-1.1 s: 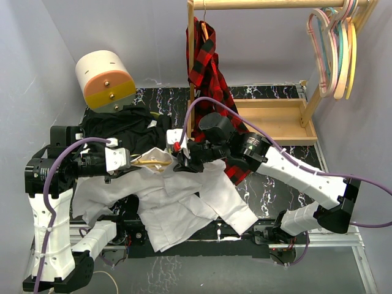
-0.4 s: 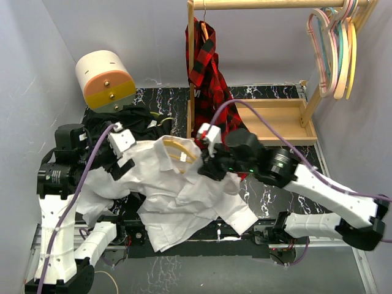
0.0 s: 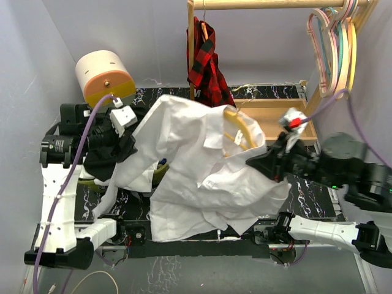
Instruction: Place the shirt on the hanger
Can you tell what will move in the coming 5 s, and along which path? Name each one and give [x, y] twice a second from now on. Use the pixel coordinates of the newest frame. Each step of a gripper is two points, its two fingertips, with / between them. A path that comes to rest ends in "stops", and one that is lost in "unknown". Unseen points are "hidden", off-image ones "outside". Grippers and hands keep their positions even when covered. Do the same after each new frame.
white dress shirt: [196, 168] [225, 171] [242, 187] [228, 192] [229, 204] [241, 194] [251, 173] [275, 169] [262, 162] [252, 149] [242, 154]
yellow wooden hanger: [236, 136] [272, 141] [277, 156] [246, 161] [235, 175] [259, 146] [278, 105] [319, 114] [290, 99] [278, 82] [258, 74]
red and black plaid shirt: [214, 103] [214, 102] [214, 101] [215, 102] [215, 101] [214, 94] [212, 84] [214, 89] [212, 85] [207, 82] [208, 85]
robot's left gripper: [126, 132]/[137, 149] [136, 130]/[136, 131] [136, 148]/[137, 148] [125, 114]/[141, 132] [165, 118]/[167, 127] [158, 129]/[161, 142] [145, 135]/[150, 148] [142, 134]/[147, 144] [142, 140]/[147, 149] [140, 141]/[146, 149] [140, 145]/[145, 153]
robot's right gripper: [246, 160]/[248, 158] [281, 160]/[283, 159] [294, 175]/[295, 173] [272, 178]/[273, 177] [250, 187]/[252, 186] [272, 167]/[275, 167] [269, 123]/[272, 122] [341, 143]/[344, 143] [262, 127]/[265, 126] [281, 117]/[284, 117] [261, 97]/[264, 96]

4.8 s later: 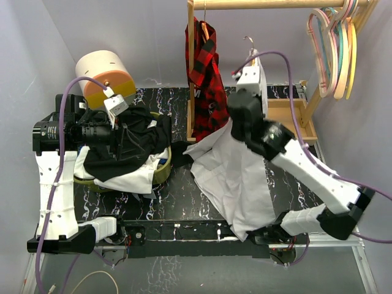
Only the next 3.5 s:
white dress shirt: [239, 156] [247, 150] [251, 136] [251, 126] [246, 126] stops
yellow wooden hanger: [254, 77] [263, 69] [261, 48] [258, 29] [233, 38] [226, 41] stops
robot's left gripper: [140, 143]/[145, 151] [137, 145]/[143, 153] [138, 148]/[144, 156] [138, 150]/[145, 158] [138, 151]/[144, 159] [137, 152]/[145, 161] [115, 150]/[134, 165] unknown
robot's right gripper: [253, 97]/[256, 97] [267, 89]/[270, 89] [265, 70]/[268, 70] [259, 48]/[262, 48] [234, 60]/[237, 60] [227, 64]/[230, 63] [236, 83]/[263, 78] unknown

